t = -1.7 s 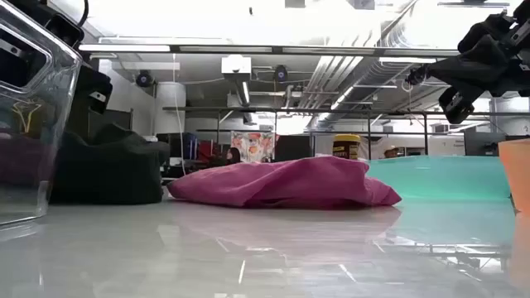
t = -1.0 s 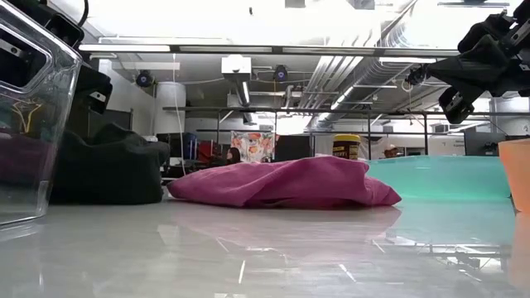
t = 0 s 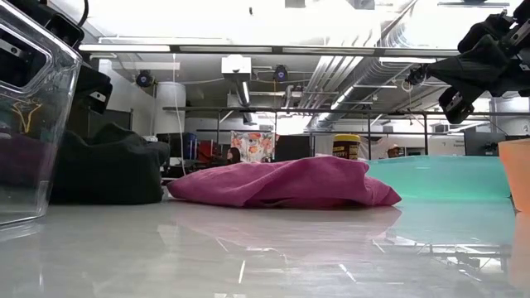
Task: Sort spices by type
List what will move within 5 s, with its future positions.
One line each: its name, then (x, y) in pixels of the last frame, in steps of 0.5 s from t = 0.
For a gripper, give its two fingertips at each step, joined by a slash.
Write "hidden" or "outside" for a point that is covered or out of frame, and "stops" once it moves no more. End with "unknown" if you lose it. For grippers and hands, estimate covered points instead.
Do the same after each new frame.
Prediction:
robot's right gripper: (429, 73)/(429, 73) (429, 73)/(429, 73) (429, 73)/(429, 73) (429, 72)/(429, 73) (428, 71)/(428, 71) (384, 50)/(384, 59) (331, 101)/(348, 113) (338, 131)/(355, 135) (342, 119)/(356, 124) (347, 128)/(347, 128) (342, 140)/(342, 140)

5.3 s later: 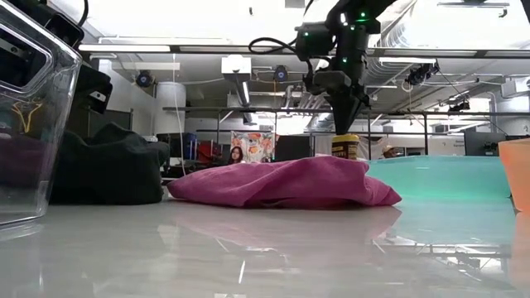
yellow-lidded dark spice jar: (344, 161) (346, 161) (347, 161) (348, 161) (348, 161) (355, 152) (376, 119) (379, 147) (379, 156) (375, 159) (374, 165)
robot's right gripper: (344, 147)/(344, 147) (348, 147)/(348, 147) (341, 120)/(342, 120) (341, 127)/(354, 133) (343, 148)/(354, 149) (351, 157)/(357, 157) (382, 105)/(391, 105) (369, 148)/(380, 146) (372, 152)/(386, 149) (366, 155)/(381, 154) (365, 157)/(390, 156)

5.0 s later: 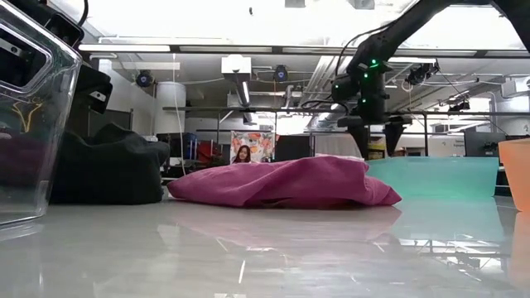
yellow-lidded dark spice jar: hidden hidden hidden hidden hidden hidden hidden hidden hidden (354, 82) (388, 125)
robot's right gripper: (365, 157)/(390, 156) (379, 112)/(399, 117) outside/(465, 27) outside outside outside outside outside outside (343, 52)/(358, 56) (388, 119)/(397, 116)

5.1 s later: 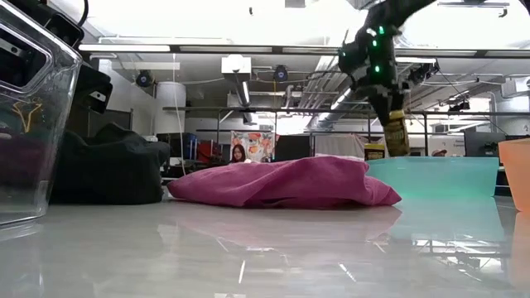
yellow-lidded dark spice jar: (396, 135) (394, 150) (393, 161) (392, 166) stops
robot's left gripper: (107, 81)/(107, 81) (107, 81)/(107, 81) (107, 81)/(107, 81) (107, 81)/(107, 81) (108, 81)/(108, 81) outside (153, 40)/(158, 35) (120, 113)/(139, 111) (112, 132)/(132, 136) (118, 139)/(138, 141) (120, 135)/(141, 136)
robot's right gripper: (386, 126)/(396, 124) (379, 148)/(392, 147) (377, 148)/(396, 148) (381, 144)/(399, 142) (331, 94)/(346, 108) (295, 69)/(296, 72) (299, 75)/(300, 77) stops

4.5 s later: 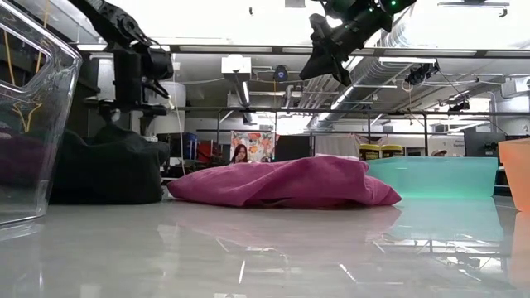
yellow-lidded dark spice jar: hidden hidden hidden hidden hidden hidden (147, 142) (245, 94) (352, 113) (372, 144) (369, 152)
robot's left gripper: (118, 139)/(138, 141) (120, 135)/(141, 136) (116, 133)/(137, 137) (119, 141)/(140, 144) (109, 147)/(132, 151) (114, 150)/(136, 153) (138, 128)/(155, 129) (239, 89)/(251, 83) (340, 105)/(352, 99) (361, 133)/(374, 131) (359, 139)/(371, 139)
robot's right gripper: (301, 77)/(301, 78) (301, 78)/(302, 79) (302, 80)/(303, 81) (302, 80)/(303, 81) (302, 80)/(303, 81) (303, 82)/(304, 82) (313, 58)/(314, 59) (359, 67)/(360, 68) (390, 95)/(390, 95) (404, 127)/(404, 127) (383, 148)/(383, 148)

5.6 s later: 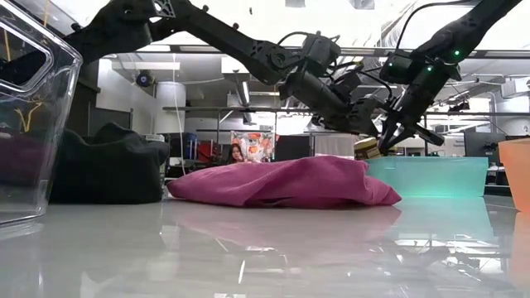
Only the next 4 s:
robot's left gripper: (359, 134)/(376, 136) (356, 132)/(371, 135) (336, 104)/(350, 107) (290, 78)/(300, 72) (205, 68)/(217, 60) (202, 63)/(214, 56) (194, 71)/(205, 66) (193, 72)/(204, 67) (186, 71)/(195, 62)
robot's right gripper: (378, 153)/(378, 153) (379, 154)/(379, 154) (386, 151)/(386, 151) (391, 124)/(391, 124) (391, 99)/(391, 99) (398, 147)/(398, 147) (390, 168)/(390, 168) (371, 163)/(371, 163) (366, 142)/(366, 142)

